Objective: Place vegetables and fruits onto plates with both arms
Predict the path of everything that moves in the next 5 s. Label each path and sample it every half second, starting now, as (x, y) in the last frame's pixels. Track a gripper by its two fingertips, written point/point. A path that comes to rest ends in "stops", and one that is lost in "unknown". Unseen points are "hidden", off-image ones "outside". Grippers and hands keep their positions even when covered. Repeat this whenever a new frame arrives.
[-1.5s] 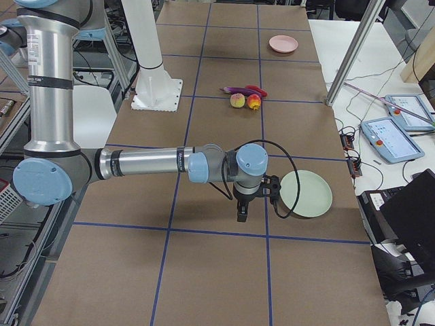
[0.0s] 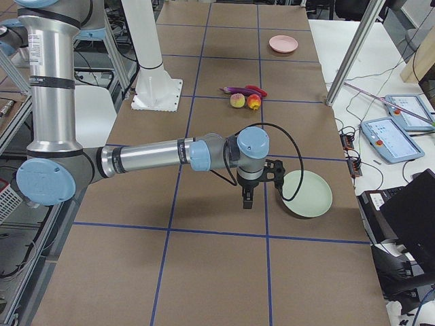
purple eggplant: (241, 91) (241, 91) (241, 91) (241, 91) (241, 91) (241, 91) (241, 91) (241, 91) (254, 76) (269, 57) (284, 39)
robot's left gripper: outside (253, 10)/(252, 15) (243, 31)/(244, 36) (236, 54)/(238, 61) (235, 75)/(237, 82) (233, 85)/(235, 92) (231, 89)/(233, 95) (231, 90)/(231, 93) (237, 77)/(238, 80) (255, 57)/(257, 60) (270, 40)/(271, 43)
robot's right gripper: (246, 182)/(246, 205) (249, 179)/(249, 201) (252, 176)/(250, 198) (253, 172)/(252, 193) (261, 153)/(260, 172) (265, 138)/(264, 156) (266, 132)/(265, 150) (268, 125)/(266, 143) (266, 115)/(264, 131) (263, 102)/(261, 116) (263, 91)/(260, 103)

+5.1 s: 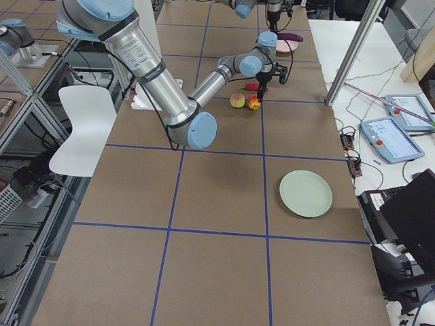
purple eggplant: (286, 37) (290, 33) (293, 31) (292, 31) (292, 33) (292, 38) (292, 42) stops
red-yellow pomegranate: (254, 102) (254, 102) (254, 102) (254, 102) (254, 102) (254, 102) (255, 100) (267, 96) (280, 107) (289, 120) (293, 134)
robot's left gripper: (272, 38)/(273, 41) (281, 30)/(282, 33) (282, 31)/(283, 34) (282, 30)/(282, 34) (281, 31)/(282, 35) (283, 26)/(282, 36) (285, 25)/(285, 35) (282, 35)/(282, 43) (264, 63)/(266, 70) (259, 77)/(259, 86) (257, 83)/(258, 91)
robot's right gripper: (264, 90)/(260, 102) (264, 88)/(261, 99) (261, 91)/(258, 101) (258, 93)/(255, 103) (258, 94)/(254, 104) (258, 96)/(254, 105) (259, 94)/(256, 102) (271, 89)/(267, 97) (284, 98)/(282, 107) (294, 114)/(293, 125) (297, 129)/(298, 139)

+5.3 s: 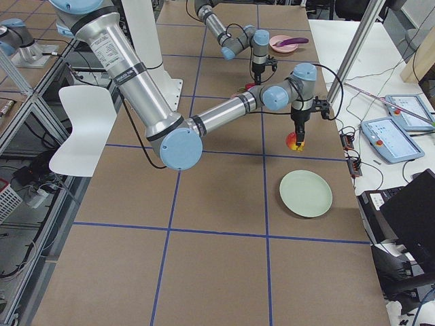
red chili pepper: (256, 88) (264, 78) (272, 69) (279, 58) (284, 46) (290, 35) (290, 36) (288, 42) stops
red-yellow pomegranate: (294, 141) (297, 155) (300, 170) (299, 176) (298, 180) (296, 184) stops
robot's left gripper: (256, 85)/(256, 92) (255, 88)/(255, 91) (268, 73)/(269, 76) (286, 44)/(287, 47) (294, 24)/(294, 27) (291, 31)/(291, 35) (289, 40)/(288, 43) (287, 40)/(286, 45) (291, 32)/(289, 42) (294, 21)/(292, 31) (295, 12)/(293, 22)
robot's right gripper: (297, 134)/(298, 144) (299, 144)/(301, 154) (303, 161)/(306, 172) (301, 173)/(304, 184) (296, 166)/(300, 180) (293, 138)/(296, 153) (284, 112)/(285, 126) (275, 98)/(274, 112) (264, 88)/(262, 100) (254, 86)/(251, 97) (246, 90)/(244, 100)

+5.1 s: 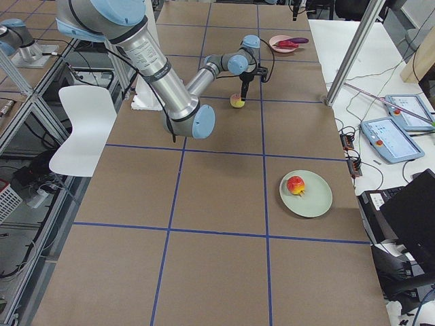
yellow-pink peach: (237, 101) (237, 101) (237, 101) (243, 96) (254, 93) (276, 105) (295, 135) (315, 165) (318, 176) (320, 184) (321, 192)
robot's left gripper: (296, 11)/(294, 21) (297, 6)/(295, 16) (291, 3)/(288, 12) outside/(264, 7) outside/(248, 5) outside/(246, 6) outside/(246, 3) stops
robot's right gripper: (245, 90)/(243, 101) (241, 93)/(239, 103) (240, 95)/(238, 105) (243, 93)/(241, 101) (255, 87)/(252, 96) (278, 100)/(278, 110) (301, 130)/(305, 141) (318, 162)/(323, 175) (322, 181)/(327, 194) (317, 184)/(322, 197) (320, 170)/(327, 186)

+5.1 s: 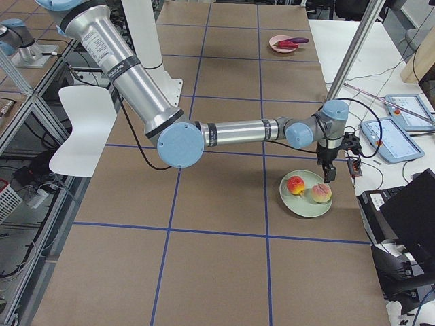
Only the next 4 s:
robot's left gripper: outside/(246, 2) outside outside outside stops
robot's right gripper: (319, 166)/(325, 183) (296, 149)/(301, 168) (277, 170)/(282, 192) (250, 194)/(253, 218) (236, 205)/(237, 229) (234, 205)/(234, 229) (234, 204)/(233, 229) (234, 203)/(233, 228) (233, 201)/(232, 226)

